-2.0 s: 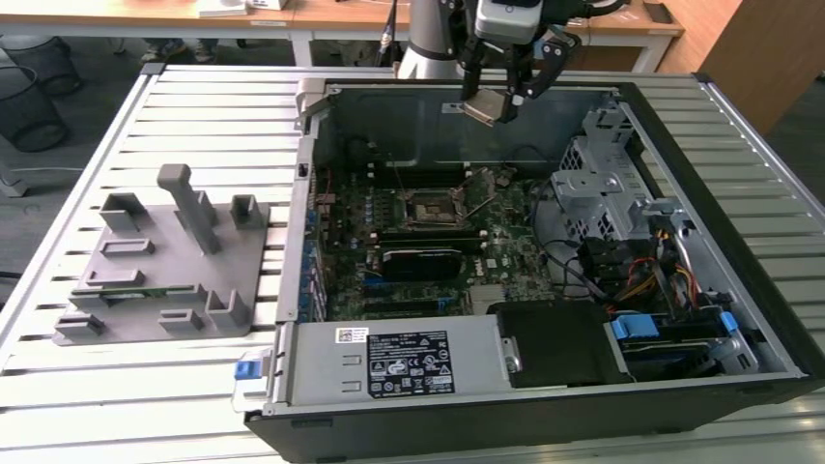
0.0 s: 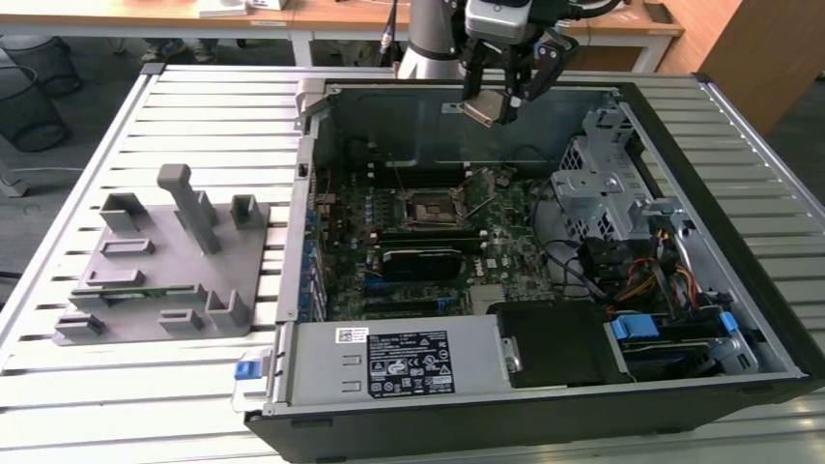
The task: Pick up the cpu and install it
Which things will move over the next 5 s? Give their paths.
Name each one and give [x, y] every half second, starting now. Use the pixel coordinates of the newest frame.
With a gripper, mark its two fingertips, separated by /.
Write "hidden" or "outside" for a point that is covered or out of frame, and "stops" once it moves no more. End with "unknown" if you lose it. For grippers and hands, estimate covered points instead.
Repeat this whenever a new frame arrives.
gripper: [502, 128]/[471, 108] [502, 129]/[472, 109] [502, 130]/[472, 109] [501, 130]/[472, 109] [500, 131]/[473, 109] [499, 132]/[474, 110] [498, 133]/[475, 110] [497, 133]/[475, 109] [495, 134]/[476, 110] [491, 136]/[474, 111] [485, 139]/[470, 115]

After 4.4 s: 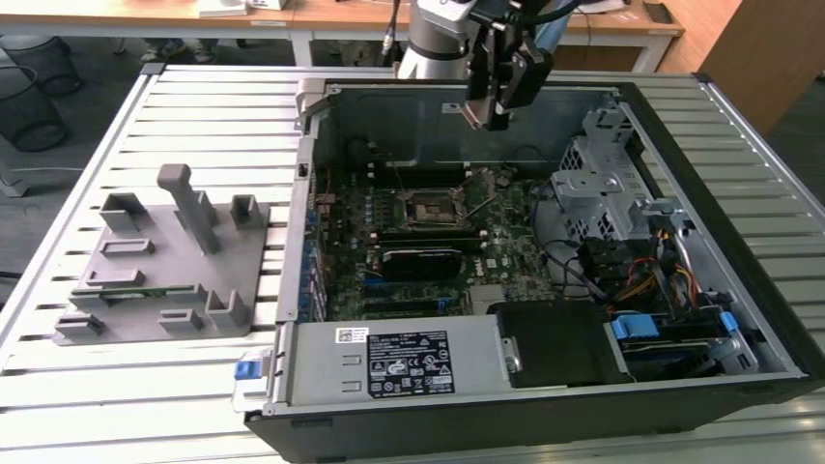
silver square CPU chip: [480, 113] [474, 116] [468, 119] [458, 121] [450, 123] [449, 126] [448, 129] [447, 133] [446, 138] [443, 144] [442, 150]
gripper: [492, 136]/[475, 111] [486, 138]/[471, 114] [479, 143]/[466, 119] [463, 145]/[450, 121] [461, 145]/[449, 122] [460, 148]/[449, 124] [459, 151]/[448, 127] [457, 156]/[448, 132] [453, 161]/[446, 137] [451, 166]/[444, 143] [450, 172]/[443, 148]

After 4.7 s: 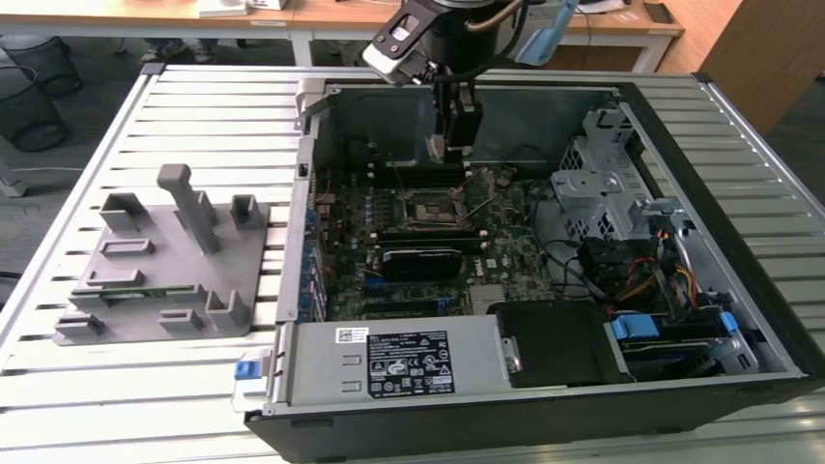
silver square CPU chip: [442, 147] [441, 153] [441, 158] [440, 162] [439, 166] [439, 169] [439, 172] [438, 175] [438, 178] stops
gripper: [450, 169]/[443, 145] [449, 174]/[442, 150] [447, 179]/[441, 156] [446, 185]/[440, 161] [445, 190]/[439, 166] [444, 194]/[439, 170] [444, 196]/[438, 172] [444, 198]/[438, 174] [443, 200]/[438, 176] stops

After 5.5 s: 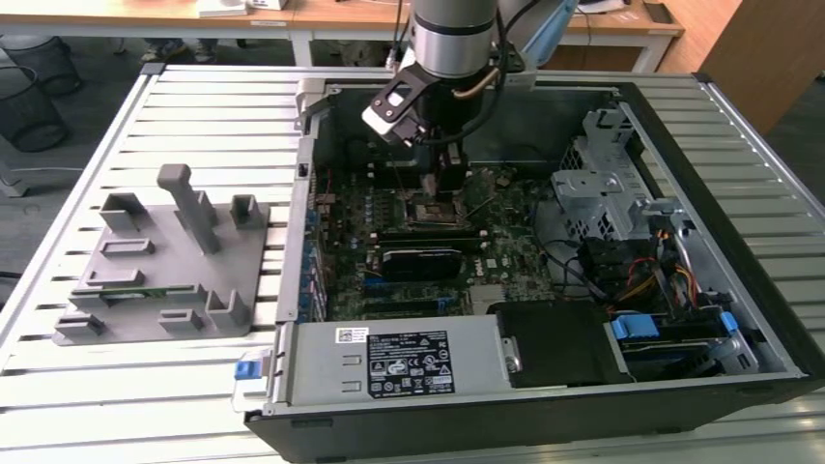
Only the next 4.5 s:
silver square CPU chip: [436, 184] [436, 186] [435, 187] [433, 189] [433, 193] [433, 197] [432, 200] stops
gripper: [442, 207]/[436, 184] [441, 209]/[436, 185] [440, 210]/[435, 186] [438, 211]/[433, 188] [438, 215]/[433, 191] [437, 219]/[432, 195] [436, 222]/[431, 198] stops

